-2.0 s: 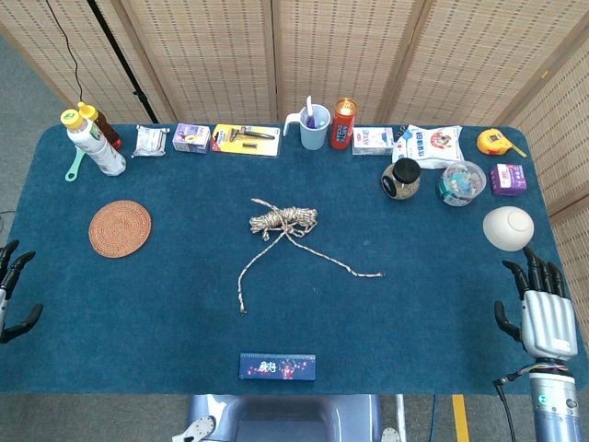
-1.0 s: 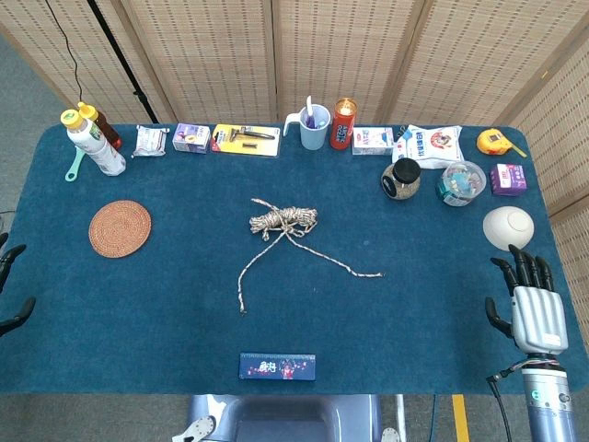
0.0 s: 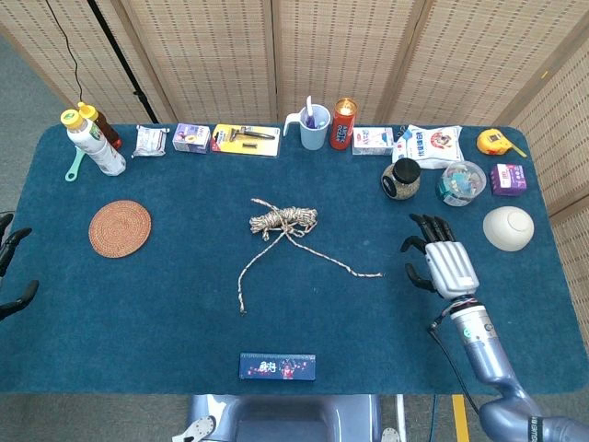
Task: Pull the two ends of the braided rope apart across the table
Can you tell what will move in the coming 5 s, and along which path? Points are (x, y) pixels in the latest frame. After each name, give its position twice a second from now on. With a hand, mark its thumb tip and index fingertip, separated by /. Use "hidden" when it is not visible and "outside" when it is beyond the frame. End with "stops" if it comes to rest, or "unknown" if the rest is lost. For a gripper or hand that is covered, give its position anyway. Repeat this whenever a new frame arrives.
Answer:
left robot hand: (37, 282)/(30, 230) (41, 280)/(36, 228) (39, 281)/(34, 230) (38, 281)/(33, 230) (38, 281)/(33, 230) (37, 282)/(31, 231) (37, 282)/(31, 231) (37, 283)/(32, 232) (44, 283)/(40, 234) (71, 286)/(75, 243) (122, 289)/(139, 267)
right robot hand: (408, 264)/(402, 250) (378, 267)/(372, 254) (370, 278)/(364, 265) (369, 278)/(365, 268) (370, 278)/(367, 271) (371, 278)/(368, 272) (371, 278)/(369, 271) stops

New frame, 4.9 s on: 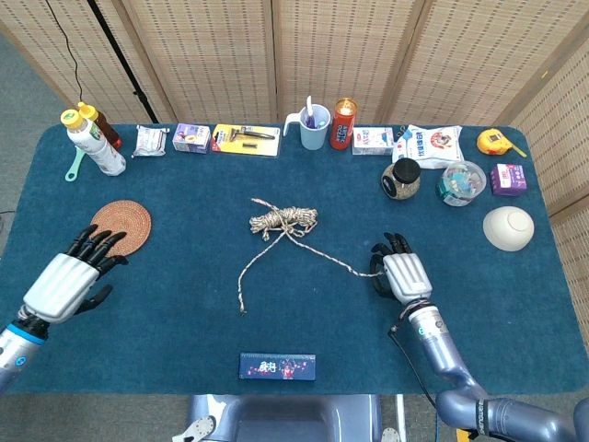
left robot hand: (110, 286)/(127, 262) (169, 300)/(188, 285) (203, 305)/(220, 294) (221, 305)/(236, 296) (234, 306)/(244, 298) (243, 307)/(251, 301) (247, 306)/(253, 301) (248, 306)/(253, 300) (248, 306)/(252, 300) (248, 306)/(252, 300) (239, 302)/(244, 297)
right robot hand: (374, 278)/(373, 272) (376, 281)/(375, 275) (379, 281)/(378, 275) (382, 280)/(381, 274) (385, 279)/(384, 274) stops

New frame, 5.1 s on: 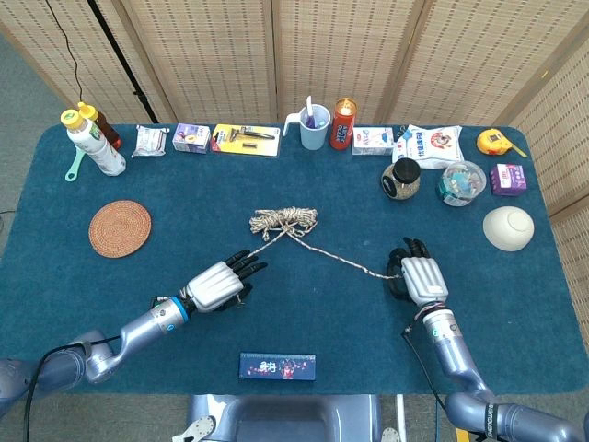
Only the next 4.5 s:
braided rope: (293, 235) (292, 233) (289, 231) (287, 230) (283, 235) (285, 234) (286, 233) (284, 239) stops
left robot hand: (237, 301)/(242, 296) (207, 284)/(211, 279) (170, 269)/(174, 265) (136, 261)/(139, 256) (84, 259)/(87, 253) (94, 255)/(97, 249) (140, 255)/(143, 250) (182, 272)/(204, 227) (134, 276)/(149, 220) (56, 296)/(52, 235)
right robot hand: (389, 280)/(388, 274) (395, 274)/(395, 269) (415, 267)/(414, 261) (439, 262)/(439, 255) (463, 260)/(463, 254) (454, 260)/(454, 254) (421, 262)/(421, 256) (387, 266)/(379, 229) (410, 273)/(422, 222) (471, 276)/(486, 222)

